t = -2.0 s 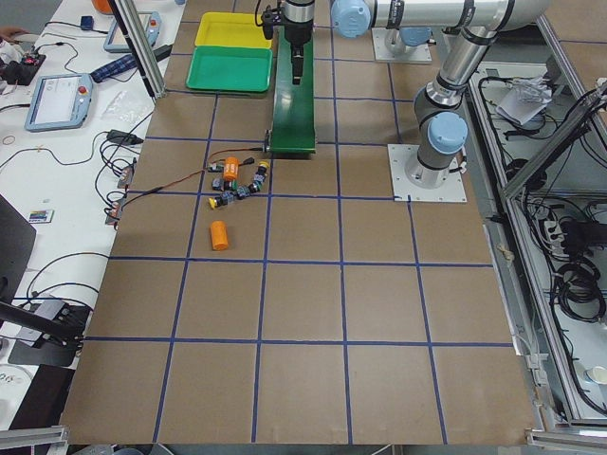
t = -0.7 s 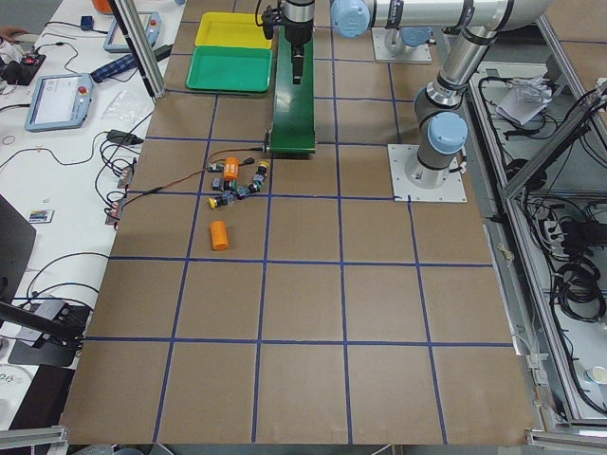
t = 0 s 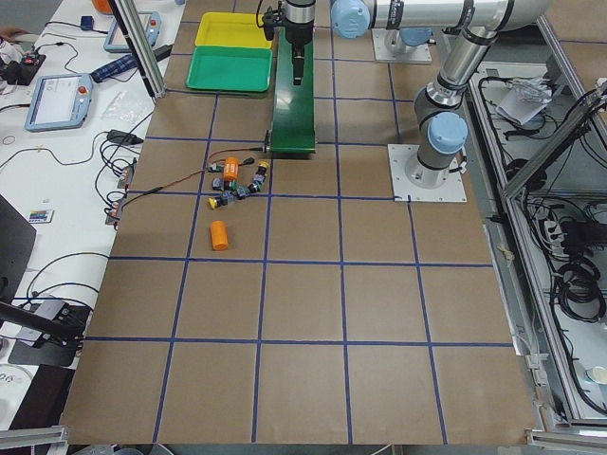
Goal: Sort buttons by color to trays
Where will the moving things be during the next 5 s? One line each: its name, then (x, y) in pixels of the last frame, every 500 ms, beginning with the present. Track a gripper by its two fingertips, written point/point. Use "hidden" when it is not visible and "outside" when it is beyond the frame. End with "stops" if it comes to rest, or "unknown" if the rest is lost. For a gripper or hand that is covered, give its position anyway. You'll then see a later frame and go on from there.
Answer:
robot's left gripper: (297, 86)/(296, 67) (298, 86)/(298, 67) (301, 87)/(300, 68) (303, 88)/(302, 69) (303, 88)/(302, 70) (302, 90)/(301, 71) (302, 89)/(301, 71) (297, 99)/(294, 80) (279, 132)/(274, 111) (260, 158)/(256, 137) (244, 186)/(239, 164)

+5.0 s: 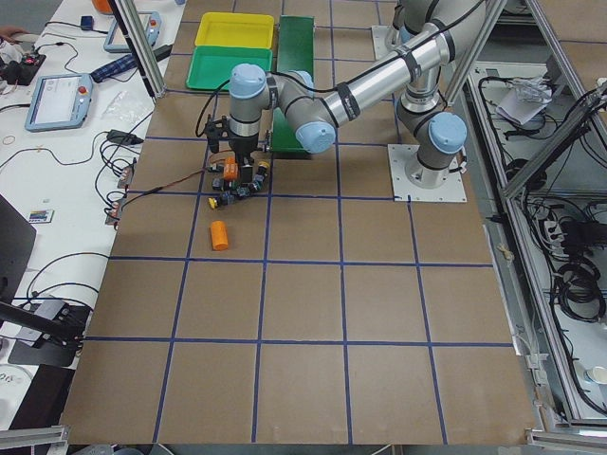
plain orange cylinder: (219, 235) (219, 235) (219, 235) (219, 235) (219, 235) (219, 235) (219, 235) (219, 235) (220, 228) (223, 217) (225, 205)
robot's left gripper: (244, 186)/(239, 164) (227, 206)/(222, 184) (210, 225)/(206, 202) (210, 234)/(206, 211) (213, 239)/(209, 217) (216, 243)/(211, 221) (218, 247)/(213, 225) (219, 248)/(214, 226) (220, 249)/(216, 227) (220, 247)/(218, 226) (224, 217)/(224, 195)

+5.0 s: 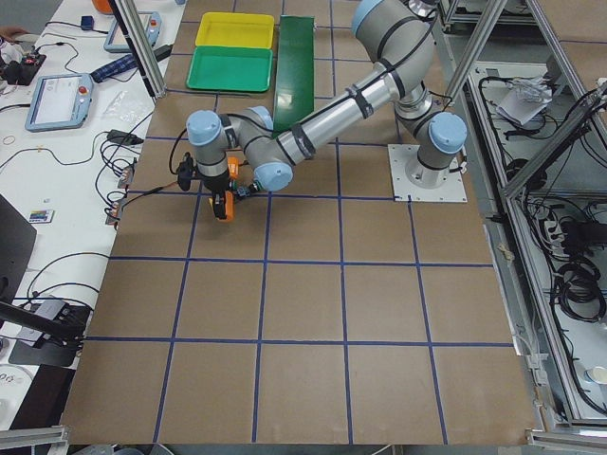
plain orange cylinder: (225, 206) (243, 178) (262, 150) (280, 122) (285, 122) (287, 126) (289, 128) (290, 125) (290, 121) (290, 118) (290, 115)
robot's left gripper: (224, 218)/(224, 197) (248, 159)/(250, 139) (275, 135)/(275, 118) (281, 129)/(282, 113) (286, 137)/(288, 122) (286, 138)/(289, 123) (286, 126)/(289, 110) (283, 103)/(286, 85) (267, 116)/(268, 98) (248, 133)/(248, 114) (237, 145)/(238, 126)

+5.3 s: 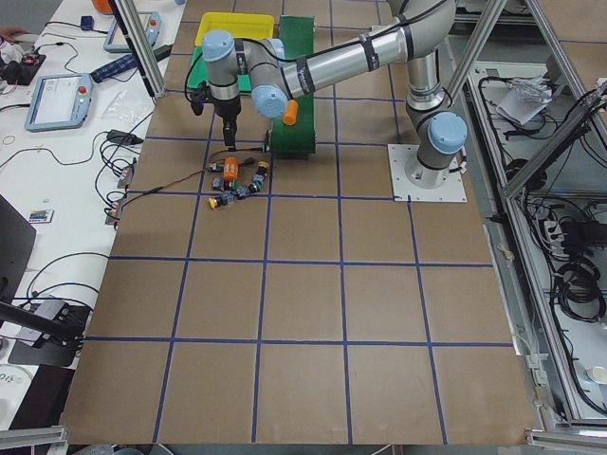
plain orange cylinder: (290, 113) hidden hidden hidden hidden (291, 96) hidden hidden hidden hidden hidden
orange cylinder with white lettering: (230, 169) (230, 169) (230, 169) (230, 169) (230, 169) (230, 169) (240, 157) (251, 144) (263, 131) (271, 128) (278, 128)
robot's left gripper: (233, 151)/(234, 132) (233, 160)/(234, 141) (231, 171)/(232, 152) (231, 175)/(232, 156) (232, 176)/(233, 156) (233, 178)/(234, 158) (233, 178)/(234, 160) (240, 162)/(241, 144) (267, 137)/(268, 119) (287, 134)/(289, 116) (289, 139)/(291, 121)

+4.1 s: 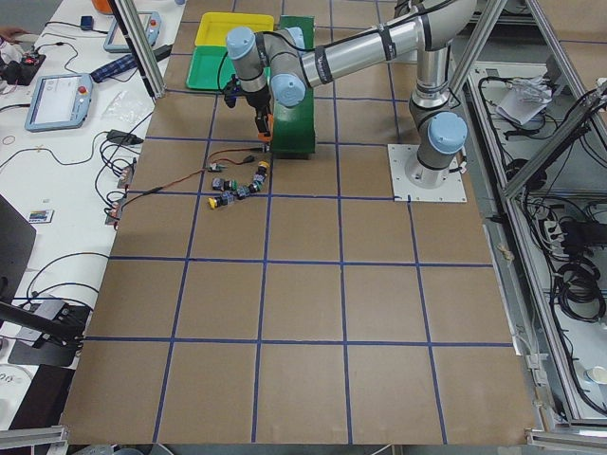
plain orange cylinder: hidden hidden hidden (292, 78) hidden hidden (292, 69) (292, 67) (293, 65) (293, 62) (293, 59)
orange cylinder with white lettering: (266, 128) (273, 128) (280, 128) (287, 128) (288, 125) (288, 122) (288, 118) (289, 116) (289, 113) (289, 110) (289, 106)
robot's left gripper: (274, 133)/(276, 115) (290, 136)/(291, 118) (290, 139)/(291, 120) (284, 127)/(286, 108) (260, 143)/(262, 123) (231, 187)/(234, 165) (219, 203)/(221, 181) (218, 212)/(218, 189) (220, 210)/(218, 188) (222, 211)/(220, 189) (224, 212)/(222, 192)

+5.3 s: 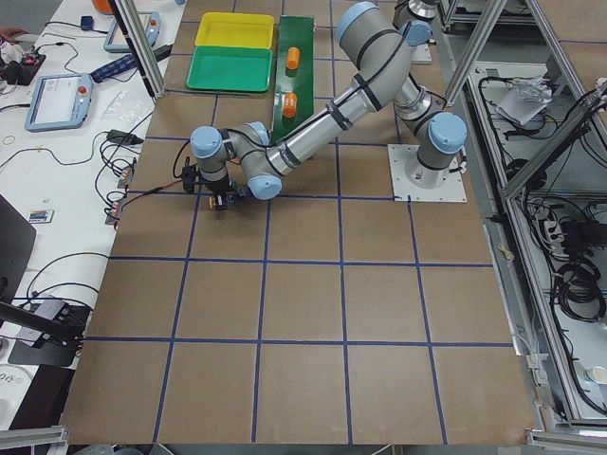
orange cylinder with white lettering: (289, 104) (290, 102) (290, 99) (290, 95) (290, 92) (291, 89) (291, 86) hidden hidden hidden hidden
yellow push button: (221, 200) (223, 183) (239, 166) (264, 149) (289, 133) (290, 132) (291, 131) (291, 128) (291, 125) (291, 121) (291, 118)
robot's left gripper: (224, 207)/(223, 200) (223, 192)/(223, 184) (254, 150)/(253, 142) (286, 136)/(286, 129) (292, 139)/(291, 131) (292, 140)/(292, 131) (287, 132)/(287, 112) (266, 126)/(268, 106) (230, 155)/(235, 135) (220, 185)/(226, 166) (221, 194)/(227, 176)

